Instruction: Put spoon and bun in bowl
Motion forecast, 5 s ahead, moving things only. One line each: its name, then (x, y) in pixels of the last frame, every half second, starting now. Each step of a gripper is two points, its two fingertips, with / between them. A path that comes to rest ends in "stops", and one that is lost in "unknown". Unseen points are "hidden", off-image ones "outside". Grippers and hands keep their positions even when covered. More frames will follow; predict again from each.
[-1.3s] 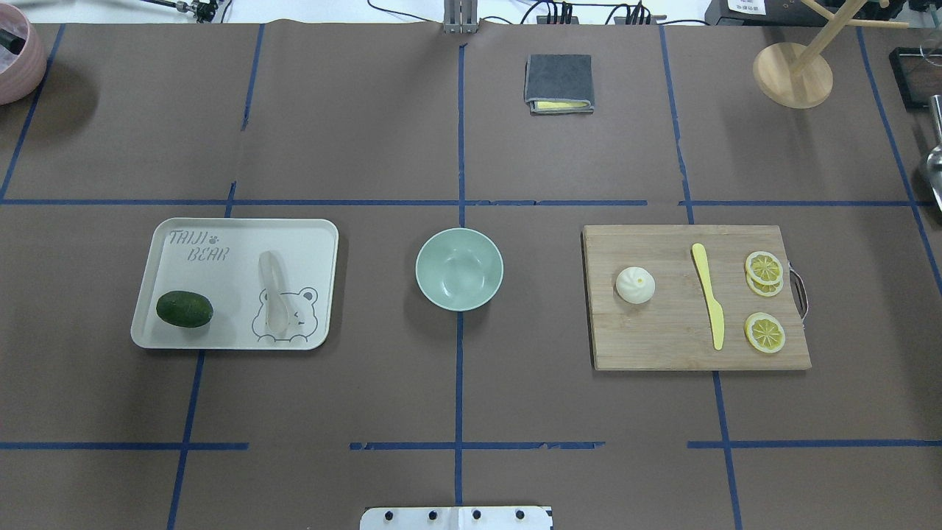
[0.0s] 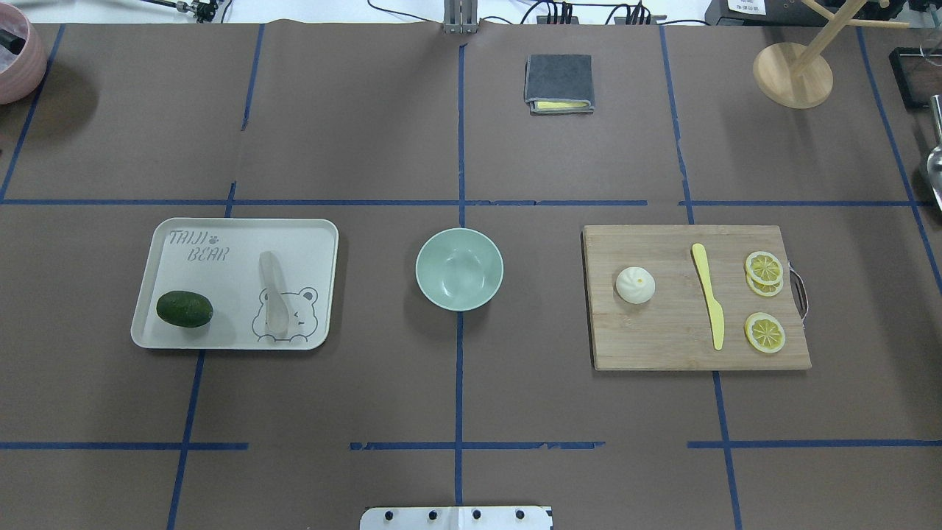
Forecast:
white ceramic spoon: (274, 296) (274, 296) (274, 296) (274, 296) (274, 296) (271, 293) (268, 290) (290, 269) (328, 247) (415, 236) (440, 247)
robot's left gripper: outside/(31, 161) (146, 209)/(208, 204) (225, 255)/(282, 247) (245, 276)/(297, 269) (252, 283)/(297, 278) (269, 283)/(283, 281) (266, 274)/(276, 272) (276, 237)/(286, 236) (342, 212)/(352, 208) (403, 216)/(412, 212) (432, 233)/(440, 229)
robot's right gripper: outside outside outside outside (931, 136)/outside (919, 137)/outside (896, 140)/outside (826, 158)/(883, 167) (739, 196)/(794, 204) (695, 224)/(749, 229) (662, 229)/(716, 235)

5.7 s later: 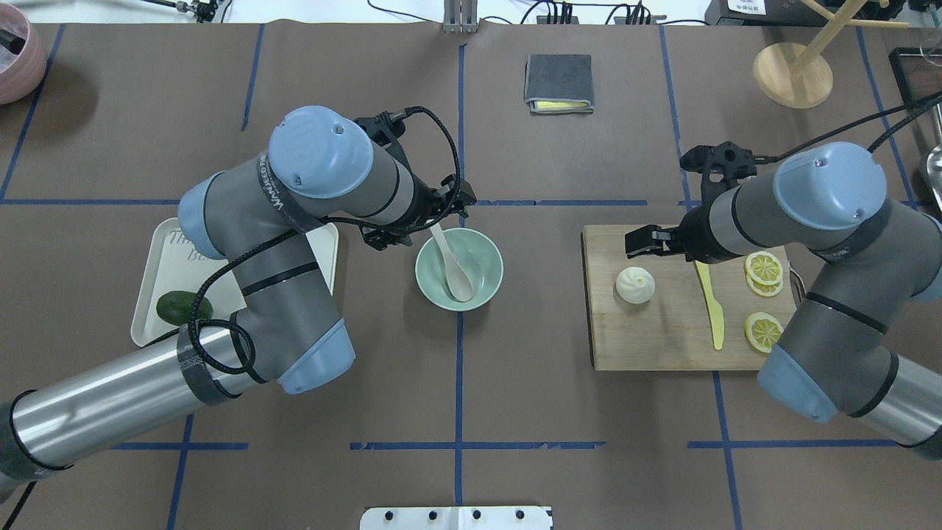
white steamed bun: (634, 286) (634, 286) (632, 286) (627, 286) (590, 263) (520, 251) (475, 253) (460, 258) (470, 273) stops
robot's left gripper: (410, 235)/(459, 212) (353, 210)/(410, 188) (326, 191)/(384, 170) (301, 175)/(359, 154) (191, 132)/(254, 119) (62, 125)/(129, 133) outside/(27, 136) outside outside outside outside
robot's right gripper: (630, 253)/(684, 255) (615, 269)/(666, 270) (618, 279)/(656, 279) (629, 279)/(636, 279) (596, 255)/(603, 255) (520, 242)/(525, 242) (476, 245)/(480, 245) (445, 243)/(488, 244) (435, 241)/(494, 243) (478, 221)/(539, 224) (607, 190)/(670, 184)

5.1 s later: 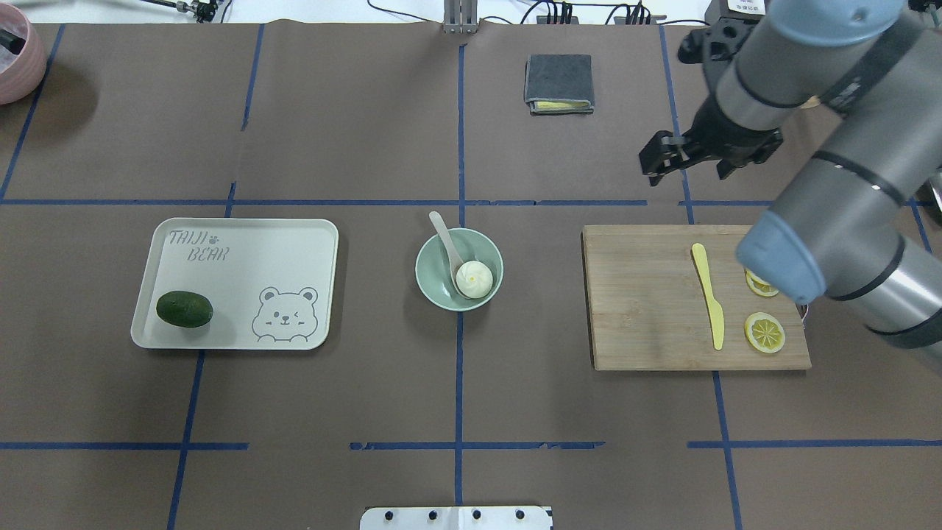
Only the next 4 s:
robot's right gripper: (656, 179)/(720, 173) (845, 172)/(905, 162) outside outside outside outside outside stops

